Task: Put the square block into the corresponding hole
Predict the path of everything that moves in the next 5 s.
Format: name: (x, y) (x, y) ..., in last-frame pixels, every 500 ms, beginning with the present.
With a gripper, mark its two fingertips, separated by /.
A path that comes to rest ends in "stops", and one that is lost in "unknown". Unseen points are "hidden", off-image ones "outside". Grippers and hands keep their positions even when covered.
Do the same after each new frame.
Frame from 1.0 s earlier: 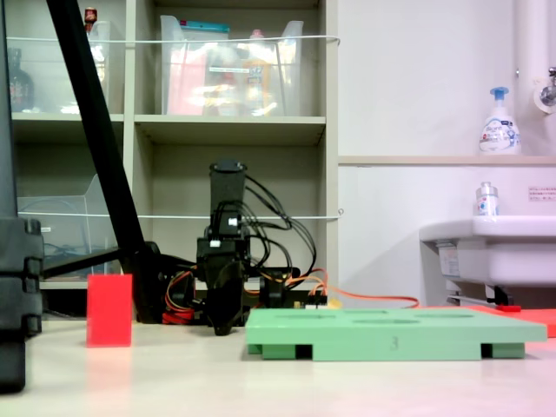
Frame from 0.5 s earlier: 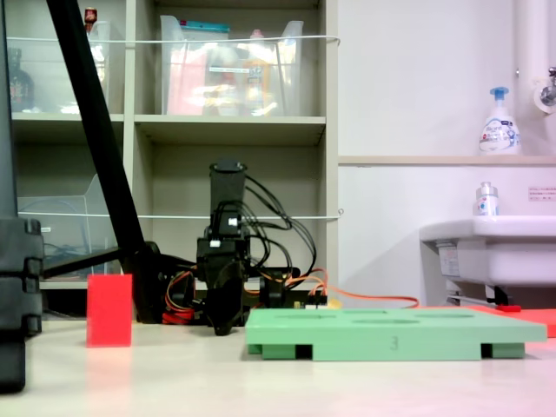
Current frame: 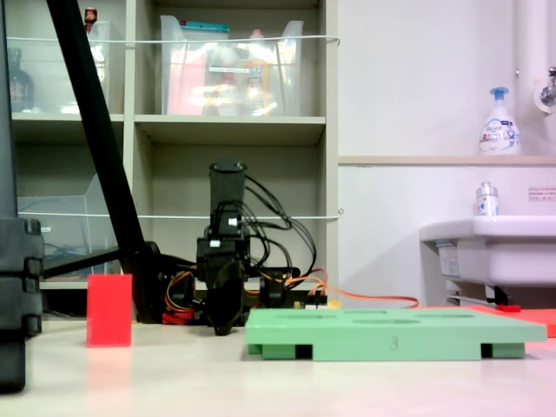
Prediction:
red square block: (109, 310) (109, 310) (109, 310) (109, 310) (116, 303) (147, 268) (178, 234) (310, 248) (367, 267) (371, 285) (371, 296)
black robot gripper: (219, 333)/(225, 333) (171, 262)/(222, 296) (126, 267)/(196, 304) (81, 273)/(170, 312) (55, 273)/(153, 311) (103, 251)/(178, 276) (150, 229)/(202, 241) (284, 249)/(334, 250) (341, 268)/(392, 267) (348, 285)/(397, 286) (347, 295)/(396, 300)

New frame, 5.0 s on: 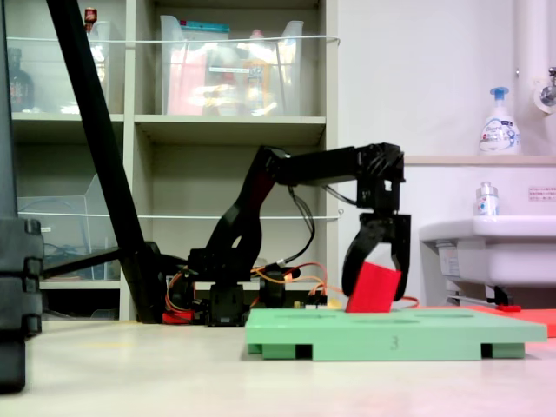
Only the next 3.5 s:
red square block: (371, 296) (364, 307) stops
black robot gripper: (347, 295)/(396, 300) (316, 268)/(400, 309) (315, 156)/(392, 182) (270, 233)/(304, 243) (239, 286)/(247, 287) (229, 304)/(237, 305) (220, 323)/(227, 323) (215, 334)/(221, 334)

